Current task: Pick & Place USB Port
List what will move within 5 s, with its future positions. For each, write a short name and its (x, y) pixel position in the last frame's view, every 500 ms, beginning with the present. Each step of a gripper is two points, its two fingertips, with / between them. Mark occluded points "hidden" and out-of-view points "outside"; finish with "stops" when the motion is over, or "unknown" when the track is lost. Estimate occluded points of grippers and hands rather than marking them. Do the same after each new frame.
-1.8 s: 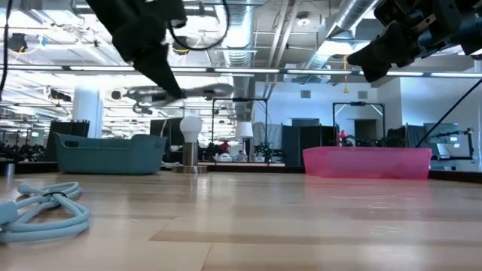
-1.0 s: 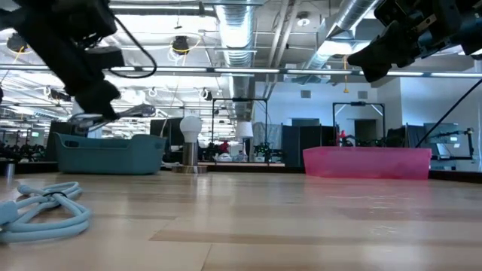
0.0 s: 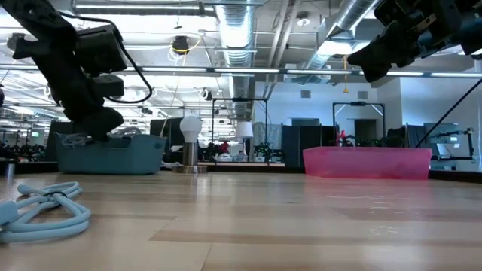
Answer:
robot's left gripper: (104, 138)/(104, 139) (105, 136)/(108, 139) (135, 119)/(140, 123) (168, 100)/(168, 95) (190, 35)/(189, 33) (212, 74)/(212, 74) (177, 84)/(177, 84) (121, 122)/(118, 122) (107, 139)/(86, 135) (99, 179)/(67, 182) (90, 197)/(64, 201)
robot's right gripper: (350, 60)/(350, 60) (350, 60)/(350, 60) (349, 59)/(349, 59) (350, 60)/(350, 60) (349, 59)/(349, 59) (350, 60)/(350, 60) (352, 65)/(352, 65) (351, 68)/(351, 68) (345, 83)/(345, 83) (341, 78)/(341, 78) (341, 78)/(341, 78)

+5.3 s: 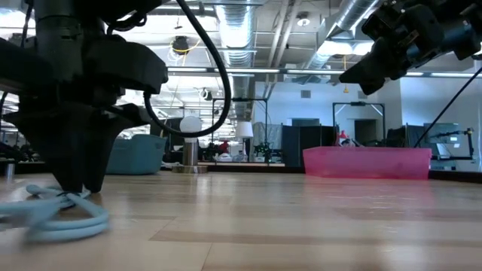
light blue coiled USB cable: (53, 213) (156, 190) (172, 189) (189, 189) (195, 189) (195, 189) (195, 189) (194, 188) (209, 156) (234, 109) (258, 87)
robot's left gripper: (82, 209)/(63, 213) (100, 189)/(100, 189) (152, 133)/(152, 133) (165, 86)/(165, 86) (168, 147)/(163, 146) (190, 143)/(183, 139) (190, 178)/(182, 177) (186, 190)/(181, 191) (193, 173)/(193, 173) (230, 107)/(230, 107) (253, 88)/(253, 88)
robot's right gripper: (341, 79)/(341, 79) (341, 78)/(341, 78) (342, 80)/(342, 80) (342, 80)/(342, 80) (342, 80)/(342, 80) (342, 80)/(342, 80) (342, 80)/(342, 80) (342, 80)/(342, 80) (342, 80)/(342, 80) (343, 69)/(343, 69) (366, 50)/(366, 50)

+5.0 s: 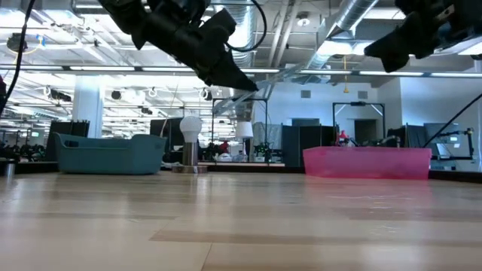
light blue coiled USB cable: (258, 87) (268, 66) (269, 64) (269, 62) (270, 60) (272, 58) (288, 61) (326, 83) (363, 115) (373, 126) (364, 123)
robot's left gripper: (253, 88)/(253, 88) (263, 65)/(263, 65) (264, 61)/(264, 61) (264, 60)/(265, 60) (264, 60)/(265, 60) (264, 59)/(265, 58) (261, 62)/(265, 58) (229, 56)/(232, 52) (211, 77)/(214, 73) stops
robot's right gripper: (366, 50)/(366, 50) (336, 50)/(336, 51) (300, 47)/(302, 54) (285, 57)/(290, 64) (279, 42)/(282, 47) (281, 48)/(281, 48) (286, 58)/(286, 58) (326, 78)/(326, 78) (362, 111)/(362, 111) (368, 122)/(370, 121) (357, 105)/(364, 104)

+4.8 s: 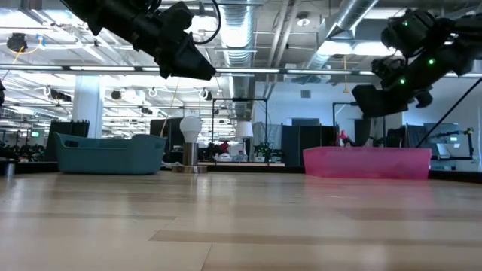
light blue coiled USB cable: (370, 124) (356, 122) (334, 139) (323, 151) stops
robot's right gripper: (364, 119)/(370, 118) (345, 90)/(353, 91) (355, 136)/(361, 133) (333, 95)/(337, 97) (330, 95)/(332, 96) (326, 143)/(329, 140) (316, 152)/(319, 150) (321, 155)/(321, 155) (327, 139)/(327, 139) (327, 143)/(328, 143) (331, 165)/(333, 162)

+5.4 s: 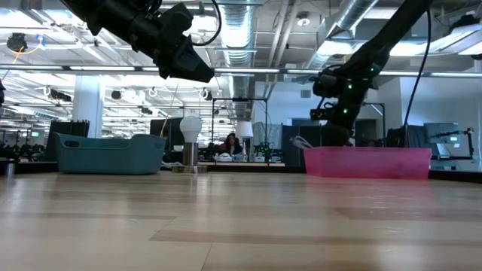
light blue coiled USB cable: (324, 151) (343, 134) hidden hidden hidden hidden hidden hidden hidden hidden hidden
robot's left gripper: (209, 80)/(212, 76) (209, 81)/(212, 77) (209, 81)/(212, 77) (209, 81)/(212, 77) (209, 81)/(212, 77) (209, 81)/(212, 77) (206, 59)/(207, 56) (166, 22)/(160, 15) outside outside outside
robot's right gripper: (327, 160)/(327, 160) (345, 136)/(346, 136) (358, 150)/(358, 150) (357, 166)/(357, 166) (354, 155)/(356, 153) (345, 122)/(346, 122) (333, 49)/(331, 53) (362, 20)/(356, 27) outside/(385, 4) outside outside

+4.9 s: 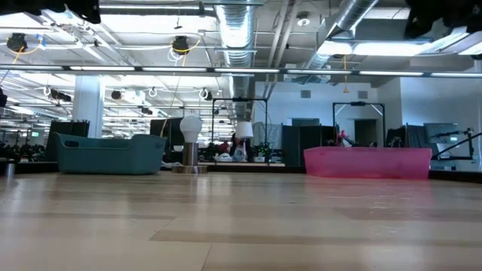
robot's left gripper: outside outside (119, 27)/(106, 20) (120, 27)/(106, 20) (121, 33)/(108, 26) (126, 56)/(115, 51) (128, 53)/(118, 48) (126, 70)/(116, 65) (124, 83)/(113, 78) stops
robot's right gripper: outside (401, 8)/(390, 16) (394, 32)/(384, 39) (384, 60)/(376, 66) (379, 73)/(372, 79) stops

